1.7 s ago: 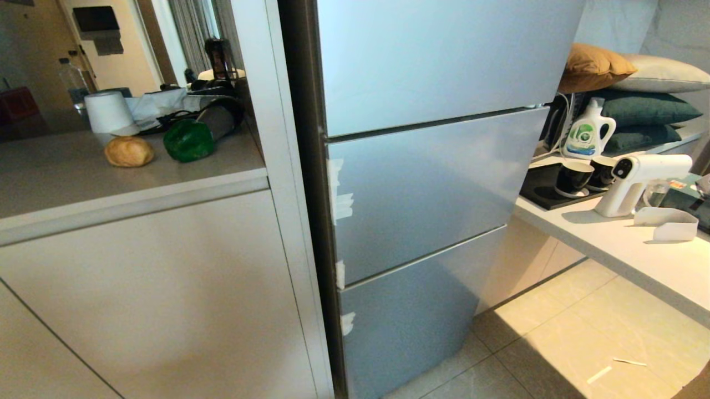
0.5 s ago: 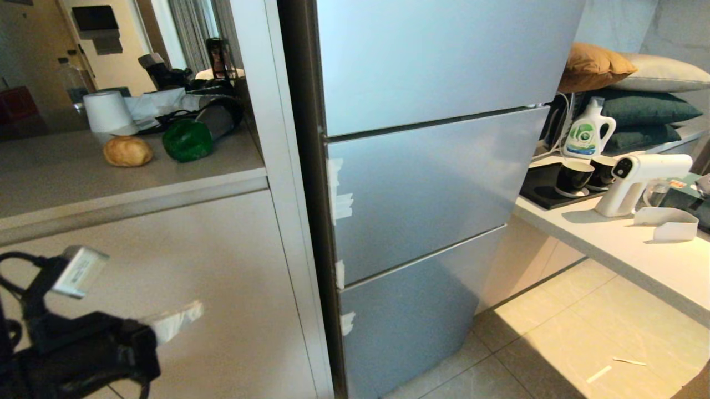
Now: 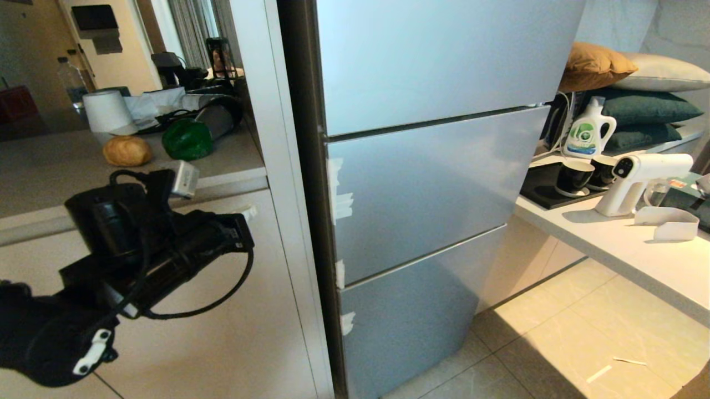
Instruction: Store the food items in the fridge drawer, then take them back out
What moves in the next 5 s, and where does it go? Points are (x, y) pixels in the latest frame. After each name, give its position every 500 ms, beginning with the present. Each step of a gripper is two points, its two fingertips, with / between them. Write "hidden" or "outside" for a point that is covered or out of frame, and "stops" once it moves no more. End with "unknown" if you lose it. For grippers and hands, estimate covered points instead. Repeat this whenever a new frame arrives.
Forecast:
robot's left gripper: (248, 203)/(250, 203) (287, 187)/(288, 187) (308, 177)/(310, 177) (308, 169)/(309, 169) (313, 166)/(314, 166) (322, 169)/(324, 168) (323, 171)/(325, 171) (325, 167)/(327, 167) (331, 172)/(333, 172) (343, 173)/(344, 173) (349, 183)/(351, 183)

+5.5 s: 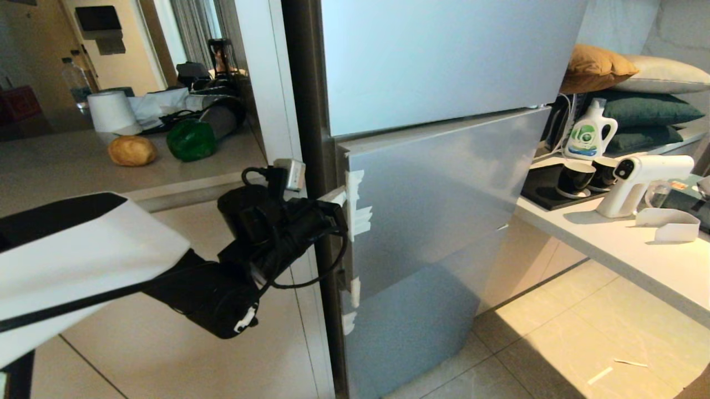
silver middle fridge door: (445, 196) (450, 199) (460, 203) (470, 207) (479, 212) (502, 221) (544, 232) (593, 234) (605, 230) (617, 226) (620, 224)
robot's left gripper: (356, 189)/(357, 190) (367, 193)/(368, 193) (382, 207)/(383, 208) (395, 224)/(396, 225) (411, 241)/(413, 242) (450, 259)/(452, 261) (542, 306)/(544, 308) (565, 316)/(568, 319) (553, 266)/(557, 269) (376, 64)/(379, 64) (62, 105)/(65, 105)

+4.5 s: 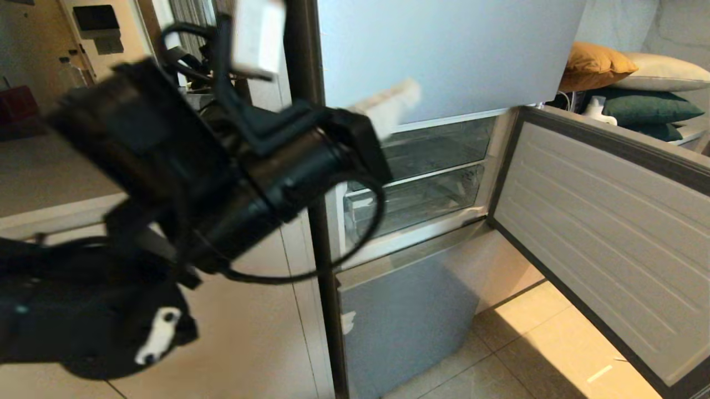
robot's left gripper: (399, 76)/(402, 76) (79, 92)/(82, 92) (21, 316)/(25, 316) outside outside stops

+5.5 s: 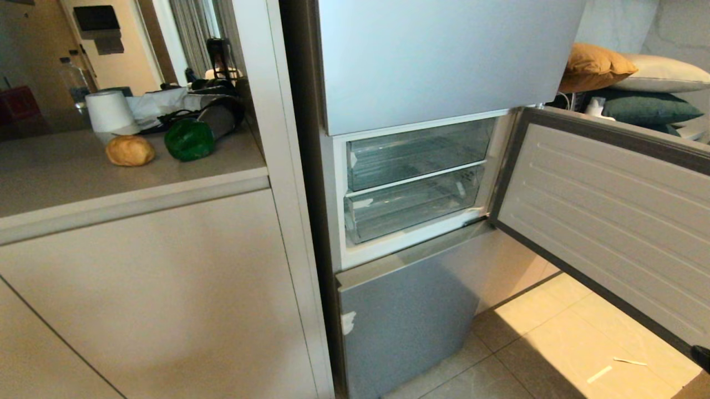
silver middle fridge door: (627, 216) (627, 216) (627, 216) (629, 211) (638, 188) (646, 161) stops
robot's right gripper: (700, 350)/(702, 350) (691, 396)/(693, 396) outside outside outside outside outside outside (608, 216)/(610, 216) (518, 181)/(519, 181) (460, 179)/(461, 178)

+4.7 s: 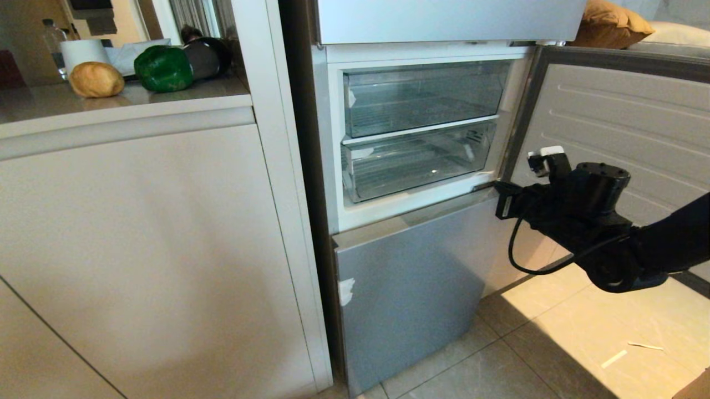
robot's right gripper: (499, 182)/(500, 182) (445, 171)/(446, 170) (418, 161)/(419, 161) (399, 160)/(400, 160) (392, 164)/(392, 164) (395, 164)/(396, 164) (422, 184)/(423, 184) (553, 214)/(554, 214) outside outside outside

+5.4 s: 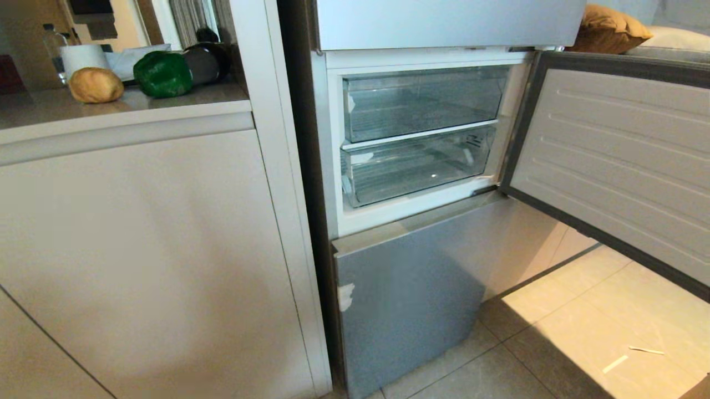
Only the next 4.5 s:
silver middle fridge door: (650, 162) (657, 165) (664, 168) (669, 169) stops
robot's right gripper: outside outside outside (643, 237)/(644, 237) (473, 219)/(479, 218) (409, 215)/(439, 206) (385, 192)/(425, 180) (371, 182)/(413, 171) (362, 182)/(403, 170) (356, 179)/(397, 166)

